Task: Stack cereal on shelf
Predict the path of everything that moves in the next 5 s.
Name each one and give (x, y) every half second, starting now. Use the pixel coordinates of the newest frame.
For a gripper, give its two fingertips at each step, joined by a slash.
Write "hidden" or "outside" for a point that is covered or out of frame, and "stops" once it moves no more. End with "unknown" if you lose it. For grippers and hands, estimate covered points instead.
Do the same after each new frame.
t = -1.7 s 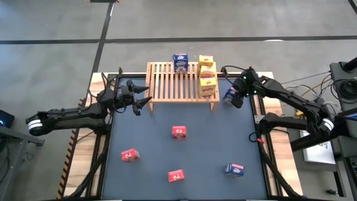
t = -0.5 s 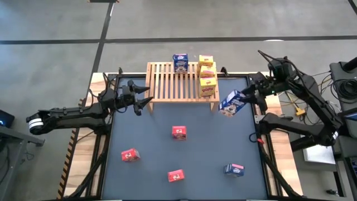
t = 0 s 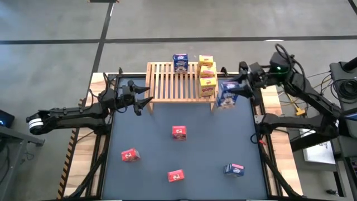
blue cereal box: (228, 94) (202, 85) (185, 76) (180, 75) (179, 75) (179, 75) (180, 75) stops
robot's right gripper: (227, 91)/(224, 85) (201, 83)/(199, 77) (180, 73)/(180, 67) (177, 70)/(177, 65) (176, 72)/(176, 67) (176, 74)/(176, 69) (177, 72)/(177, 67) (177, 73)/(177, 68) (177, 74)/(177, 67) (180, 69)/(180, 62) (195, 86)/(194, 77)

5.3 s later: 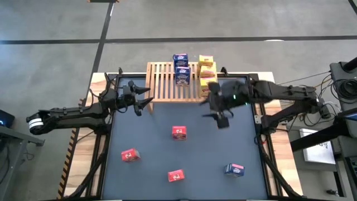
blue cereal box: (234, 170) (234, 170) (234, 170) (234, 170) (234, 170) (234, 170) (234, 170) (234, 170) (229, 165) (211, 147) (196, 118)
robot's left gripper: (151, 89)/(153, 97) (154, 100)/(156, 108) (156, 111)/(157, 119) (166, 114)/(166, 122) (178, 118)/(178, 127) (177, 119)/(178, 127) (177, 119)/(178, 128) (177, 119)/(178, 128) (177, 119)/(178, 128) (174, 119)/(175, 128) (165, 113)/(166, 121)
robot's right gripper: (201, 114)/(199, 105) (217, 140)/(216, 131) (230, 169)/(230, 160) (234, 174)/(234, 165) (234, 174)/(235, 163) (232, 178)/(235, 164) (233, 176)/(235, 164) (234, 173)/(235, 166) (234, 171)/(235, 165) (215, 153)/(215, 147) (197, 115)/(197, 109)

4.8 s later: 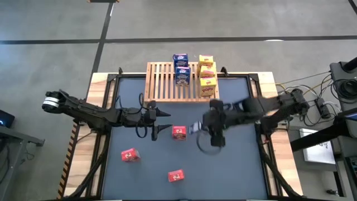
blue cereal box: (200, 127) (190, 104) (184, 89) (182, 89) stops
robot's left gripper: (171, 116)/(172, 125) (158, 110)/(159, 118) (157, 110)/(159, 118) (160, 110)/(161, 119) (161, 110)/(163, 119) (161, 110)/(163, 119) (163, 115)/(164, 123) (173, 122)/(173, 131) (171, 126)/(172, 135) (171, 125)/(171, 134) (172, 128)/(173, 139)
robot's right gripper: (204, 130)/(204, 124) (187, 99)/(186, 93) (187, 89)/(187, 83) (185, 89)/(185, 84) (185, 89)/(185, 82) (186, 84)/(186, 76) (200, 83)/(201, 75) (205, 133)/(205, 123) (212, 145)/(212, 136) stops

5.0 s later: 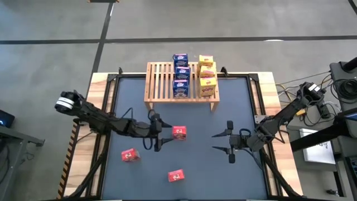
red cereal box: (179, 133) (180, 133) (180, 134) (179, 134) (176, 132) (172, 130) (159, 113) (149, 91) (152, 72) (154, 68) (155, 65)
robot's left gripper: (172, 128)/(173, 139) (175, 125)/(177, 137) (181, 129)/(182, 140) (181, 131)/(181, 138) (179, 128)/(179, 135) (175, 126)/(175, 133) (160, 114)/(160, 121) (149, 86)/(151, 93) (152, 66)/(153, 72) (154, 59)/(155, 64) (157, 57)/(157, 62)
robot's right gripper: (212, 147)/(212, 138) (212, 146)/(212, 138) (212, 146)/(212, 138) (212, 146)/(212, 138) (212, 146)/(212, 138) (212, 146)/(212, 138) (212, 146)/(212, 138) (212, 145)/(212, 137) (211, 144)/(211, 136) (209, 139)/(209, 131) (208, 138)/(209, 130)

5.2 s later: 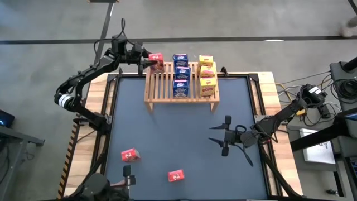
red cereal box: (176, 176) (176, 176) (176, 176) (176, 176) (176, 176) (176, 176) (175, 174) (174, 169) (172, 161) (171, 154) (170, 143)
robot's left gripper: (157, 57)/(157, 62) (155, 56)/(156, 63) (143, 56)/(145, 64) (142, 88)/(141, 96) (139, 114)/(138, 122) (143, 118)/(143, 127) (144, 119)/(144, 128) (145, 120)/(146, 129) (146, 121)/(146, 129) (147, 122)/(148, 131) (149, 123)/(149, 136)
robot's right gripper: (208, 138)/(209, 130) (208, 138)/(209, 130) (208, 138)/(209, 130) (206, 151)/(204, 142) (190, 172)/(187, 162) (182, 181)/(178, 165) (179, 179)/(177, 167) (178, 174)/(176, 168) (176, 167)/(175, 161) (174, 160)/(173, 153) (171, 147)/(171, 140)

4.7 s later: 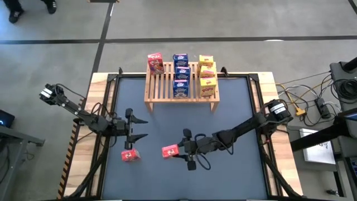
red cereal box: (170, 151) (169, 137) (168, 133) (168, 132) (168, 133) (165, 125) (157, 104) (150, 83) (157, 79) stops
robot's left gripper: (148, 123)/(148, 134) (150, 123)/(150, 136) (153, 124)/(153, 137) (162, 125)/(162, 138) (167, 127)/(167, 137) (166, 128)/(166, 135) (153, 99)/(154, 106) (148, 80)/(149, 85) (156, 76)/(157, 81) (160, 73)/(160, 78) (157, 75)/(158, 80)
robot's right gripper: (173, 155)/(172, 149) (170, 140)/(171, 133) (169, 138)/(171, 131) (169, 137)/(170, 130) (170, 137)/(171, 131) (172, 142)/(173, 132) (186, 159)/(184, 148) (189, 159)/(188, 148) stops

